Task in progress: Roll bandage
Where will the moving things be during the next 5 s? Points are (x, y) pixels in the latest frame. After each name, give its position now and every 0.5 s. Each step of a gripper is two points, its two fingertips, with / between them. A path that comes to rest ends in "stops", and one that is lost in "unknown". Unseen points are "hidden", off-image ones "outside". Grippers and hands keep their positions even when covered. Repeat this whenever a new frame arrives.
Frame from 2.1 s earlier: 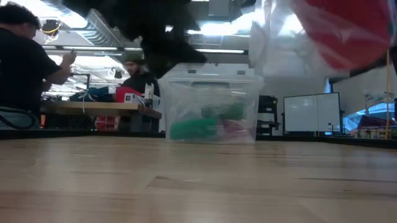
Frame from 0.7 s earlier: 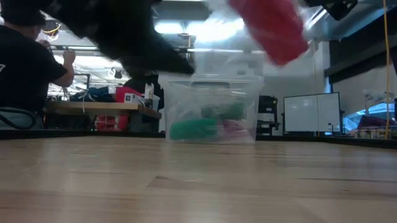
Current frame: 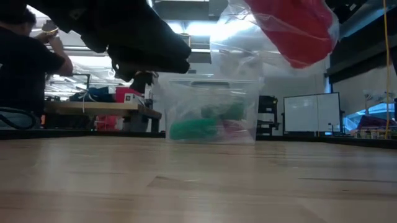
red bandage roll: (290, 20) (270, 45) (250, 70) (239, 101) (235, 110) (227, 141) (230, 139) (233, 141) (224, 139) (231, 140) (234, 143)
clear zipper bag: (272, 25) (255, 45) (238, 65) (231, 94) (248, 93) (254, 138) (256, 136) (257, 138) (240, 132) (251, 139) (252, 148)
robot's left gripper: (189, 68)/(190, 56) (220, 57)/(228, 31) (239, 65)/(240, 63) (197, 107)/(198, 106) (180, 126)/(180, 126) (178, 127)/(178, 127) (179, 127)/(179, 126) (183, 124)/(184, 123) stops
robot's right gripper: (310, 10)/(310, 10) (308, 10)/(308, 10) (304, 9)/(304, 9) (304, 8)/(304, 8) (317, 46)/(313, 50) outside/(377, 79) (376, 165)/(325, 127) (368, 188)/(318, 147) (315, 182)/(276, 148) outside/(348, 142) outside/(332, 193)

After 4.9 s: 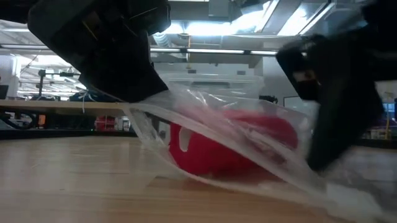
red bandage roll: (231, 143) (249, 143) (261, 140) (218, 97) (212, 89) (211, 80) (221, 74) (228, 72) (215, 76) (203, 87) (209, 90)
clear zipper bag: (251, 147) (254, 148) (255, 135) (222, 83) (221, 74) (226, 79) (225, 78) (221, 76) (209, 77) (197, 81) (202, 84)
robot's left gripper: (183, 123)/(185, 121) (185, 118)/(187, 115) outside outside outside (204, 8)/(202, 4) (206, 2)/(206, 2) (215, 10)/(215, 9) (213, 11)/(214, 10) outside (230, 5)/outside
robot's right gripper: outside/(317, 162) outside (339, 195)/(337, 194) outside outside outside outside outside outside (242, 3)/(242, 3) (242, 3)/(242, 3)

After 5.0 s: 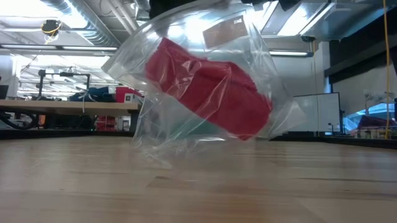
red bandage roll: (209, 90) (206, 89) (208, 90) (212, 92) (263, 79) (250, 91) (243, 96) (245, 91) (247, 87) (257, 81) (270, 104)
clear zipper bag: (202, 84) (199, 84) (203, 85) (206, 87) (249, 79) (238, 84) (231, 86) (233, 84) (234, 82) (243, 78) (257, 96)
robot's left gripper: (230, 5)/outside (235, 1)/outside (233, 8)/(234, 5) (230, 10)/(230, 7) (225, 15)/(226, 13) (204, 40)/(205, 38) (205, 37)/(205, 34) (211, 25)/(211, 22) (212, 25)/(212, 22) (196, 32)/(196, 28) (187, 50)/(186, 43)
robot's right gripper: (242, 3)/(242, 3) (237, 5)/(237, 5) (236, 4)/(236, 4) (237, 3)/(237, 4) outside outside outside/(287, 1) outside/(246, 23) (239, 11)/(238, 12) (249, 8)/(248, 9) (263, 9)/(260, 15)

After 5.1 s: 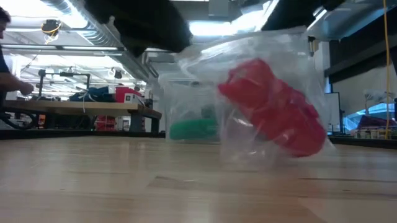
red bandage roll: (273, 108) (238, 139) stops
clear zipper bag: (259, 99) (230, 135) stops
robot's left gripper: (192, 52)/(191, 41) (189, 33)/(190, 28) (175, 67)/(180, 66) (164, 65)/(169, 63) (153, 70)/(158, 64) (156, 79)/(161, 71) (162, 87)/(166, 79) (161, 87)/(166, 80) (162, 78)/(166, 70) (163, 77)/(167, 68) (156, 85)/(160, 78)
robot's right gripper: (269, 22)/(264, 31) (262, 45)/(257, 50) (259, 55)/(262, 57) (259, 73)/(263, 78) (254, 64)/(261, 74) (252, 73)/(259, 85) (251, 76)/(258, 88) (247, 76)/(252, 88) (249, 67)/(254, 81) (249, 66)/(254, 80) (247, 72)/(253, 86)

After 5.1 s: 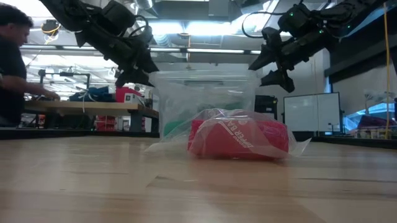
robot's left gripper: (157, 85)/(162, 79) (161, 83)/(166, 76) (162, 82)/(166, 74) (163, 81)/(167, 74) (162, 82)/(167, 74) (164, 79)/(168, 72) (165, 69)/(168, 62) (144, 74)/(149, 67) (150, 80)/(154, 71) (150, 86)/(154, 76) (158, 84)/(162, 74)
robot's right gripper: (247, 72)/(253, 85) (246, 72)/(252, 85) (247, 67)/(254, 79) (243, 74)/(251, 84) (241, 51)/(247, 64) (234, 45)/(238, 59) (226, 37)/(228, 46) (246, 67)/(249, 69) (243, 77)/(246, 78) (239, 73)/(242, 75) (234, 82)/(236, 84)

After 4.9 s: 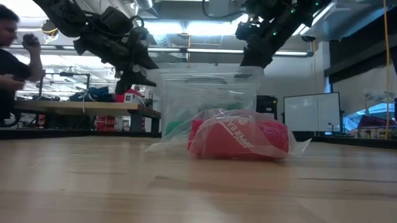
clear plastic lid: (205, 73) (212, 74) (226, 77) (226, 77) (225, 76) (229, 76) (236, 76) stops
robot's left gripper: (158, 84)/(162, 74) (158, 73)/(160, 67) (160, 68)/(160, 68) (161, 66)/(161, 65) (168, 76)/(168, 76) (163, 84)/(163, 83) (163, 83)/(163, 83) (165, 65)/(165, 65) (167, 55)/(167, 55) stops
robot's right gripper: (235, 81)/(237, 83) (223, 73)/(225, 76) (222, 72)/(224, 75) (230, 46)/(231, 51) (213, 70)/(215, 73) (231, 83)/(232, 84) (241, 71)/(243, 73) (262, 16)/(255, 31) (272, 32)/(262, 44) (301, 49)/(293, 49) (281, 79)/(276, 66)

